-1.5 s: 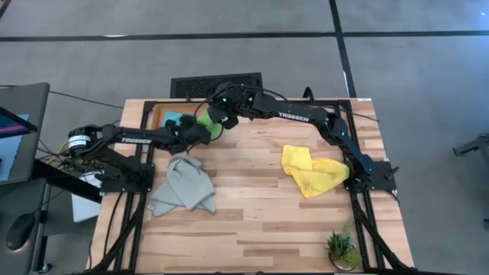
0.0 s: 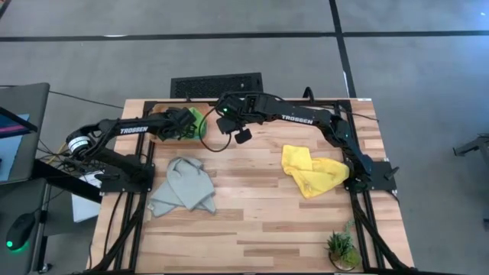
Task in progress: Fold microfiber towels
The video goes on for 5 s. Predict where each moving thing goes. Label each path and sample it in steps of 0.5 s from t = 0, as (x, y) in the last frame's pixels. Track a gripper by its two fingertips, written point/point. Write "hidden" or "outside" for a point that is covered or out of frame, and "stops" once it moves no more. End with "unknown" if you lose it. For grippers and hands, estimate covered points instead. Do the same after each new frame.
robot's left gripper: (175, 125)/(176, 125) (168, 122)/(174, 123) (169, 115)/(175, 117) (189, 116)/(195, 119) (193, 116)/(198, 119) (178, 112)/(183, 115) (175, 110)/(181, 112) (178, 112)/(183, 116) (188, 142)/(192, 147) (186, 158)/(189, 164) (189, 159)/(191, 166)
robot's right gripper: (228, 122)/(226, 117) (228, 124)/(225, 118) (229, 124)/(226, 119) (229, 124)/(227, 119) (229, 123)/(227, 118) (230, 123)/(227, 118) (231, 124)/(229, 118) (245, 123)/(243, 117) (267, 147)/(265, 141) (257, 164)/(254, 158) (248, 165)/(246, 159)

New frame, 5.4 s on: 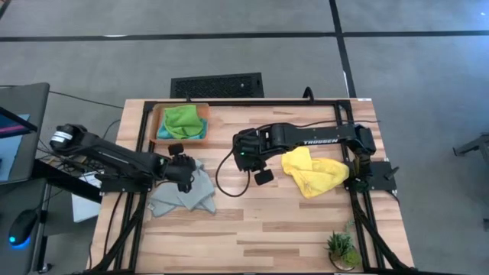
gray microfiber towel: (183, 188) (183, 188) (190, 183) (206, 170) (227, 159) (233, 153) (233, 151) (234, 150) (235, 149) (235, 147) (235, 145)
robot's left gripper: (193, 161)/(194, 167) (197, 158)/(199, 164) (198, 158)/(199, 163) (211, 150)/(211, 150) (220, 129)/(220, 129) (227, 117)/(227, 117) (234, 112)/(234, 112) (236, 113)/(236, 113) (235, 113)/(235, 113) (236, 116)/(236, 116) (236, 108)/(236, 108)
robot's right gripper: (249, 165)/(247, 159) (250, 165)/(247, 159) (250, 165)/(247, 159) (264, 160)/(261, 154) (269, 144)/(268, 137) (249, 139)/(249, 132) (240, 130)/(242, 124) (240, 127)/(243, 121) (237, 127)/(241, 122) (240, 121)/(244, 115) (242, 123)/(245, 118)

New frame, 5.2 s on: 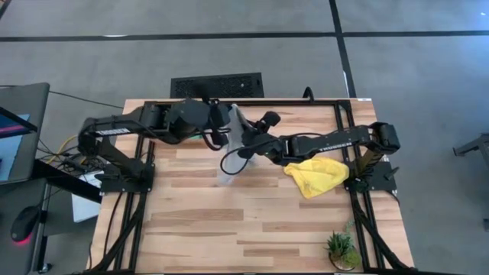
gray microfiber towel: (235, 144) (232, 135) (233, 132) (240, 128) (250, 115) (258, 112) (258, 140) (258, 157) (259, 159) (258, 154) (257, 151)
robot's left gripper: (234, 103)/(234, 103) (227, 90)/(227, 90) (221, 88)/(221, 88) (211, 97)/(211, 97) (208, 88)/(208, 88) (211, 102)/(211, 102) (211, 143)/(211, 143) (216, 184)/(216, 184) (219, 176)/(219, 176) (224, 145)/(224, 145) (222, 137)/(222, 137)
robot's right gripper: (243, 124)/(247, 119) (250, 129)/(253, 124) (256, 130)/(257, 127) (276, 113)/(276, 113) (299, 87)/(299, 87) (297, 101)/(298, 101) (291, 146)/(291, 146) (292, 183)/(292, 182) (290, 170)/(291, 170) (296, 141)/(296, 141) (294, 136)/(295, 136)

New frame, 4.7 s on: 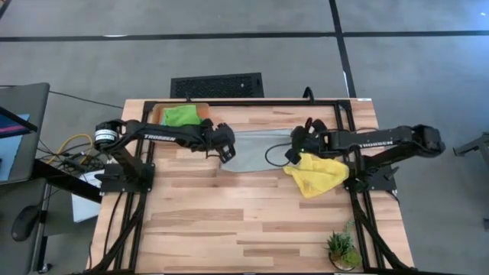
gray microfiber towel: (258, 151) (257, 151) (257, 150) (256, 150) (256, 150) (256, 150) (256, 150) (257, 150) (263, 149) (272, 149) (276, 149)
robot's left gripper: (223, 140)/(223, 140) (221, 136)/(221, 136) (219, 131)/(223, 136) (216, 165)/(216, 171) (224, 165)/(224, 171) (224, 167)/(224, 173) (223, 166)/(223, 171) (232, 162)/(232, 162) (247, 149)/(247, 149) (263, 143)/(263, 143) (283, 138)/(283, 138)
robot's right gripper: (295, 136)/(295, 136) (294, 138)/(295, 136) (292, 139)/(297, 133) (290, 144)/(295, 136) (288, 149)/(292, 141) (288, 150)/(292, 141) (288, 150)/(293, 142) (293, 151)/(297, 142) (300, 149)/(304, 141) (305, 147)/(310, 139) (306, 147)/(311, 139)

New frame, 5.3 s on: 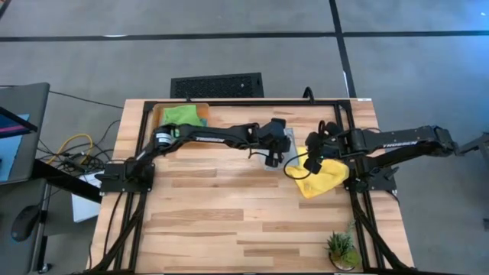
robot's left gripper: (289, 144)/(289, 144) (290, 147)/(290, 148) (292, 143)/(291, 151) (275, 138)/(274, 146) (252, 157)/(250, 164) (261, 156)/(258, 163) (262, 157)/(259, 164) (267, 152)/(266, 160) (266, 152)/(265, 155) (260, 149)/(260, 149) (260, 146)/(260, 146)
robot's right gripper: (307, 150)/(311, 141) (307, 150)/(311, 142) (307, 150)/(311, 142) (307, 150)/(311, 142) (306, 150)/(311, 142) (306, 150)/(311, 142) (306, 150)/(310, 142) (306, 150)/(310, 142) (306, 150)/(310, 142) (306, 150)/(310, 142) (298, 155)/(300, 145)

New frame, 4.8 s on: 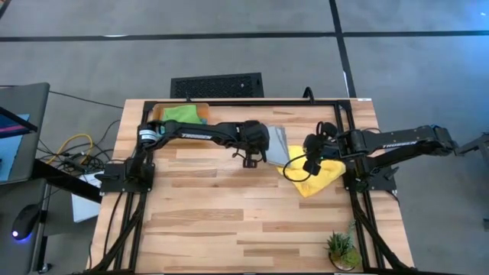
gray microfiber towel: (270, 144) (270, 144) (270, 145) (271, 145) (270, 145) (265, 143) (254, 139) (241, 132) (230, 125) (209, 124) (202, 124)
robot's left gripper: (259, 146)/(259, 147) (263, 144)/(263, 144) (265, 145)/(265, 146) (265, 145)/(265, 145) (263, 144)/(263, 144) (253, 143)/(253, 143) (242, 135)/(242, 135) (222, 126)/(222, 126) (211, 118)/(211, 118) (196, 115)/(196, 115) (190, 115)/(190, 115)
robot's right gripper: (304, 151)/(308, 142) (282, 163)/(282, 153) (273, 162)/(274, 153) (277, 158)/(279, 150) (282, 157)/(283, 150) (278, 150)/(278, 149) (265, 138)/(265, 138) (248, 125)/(248, 125) (241, 118)/(241, 117) (225, 114)/(225, 114) (220, 114)/(220, 114)

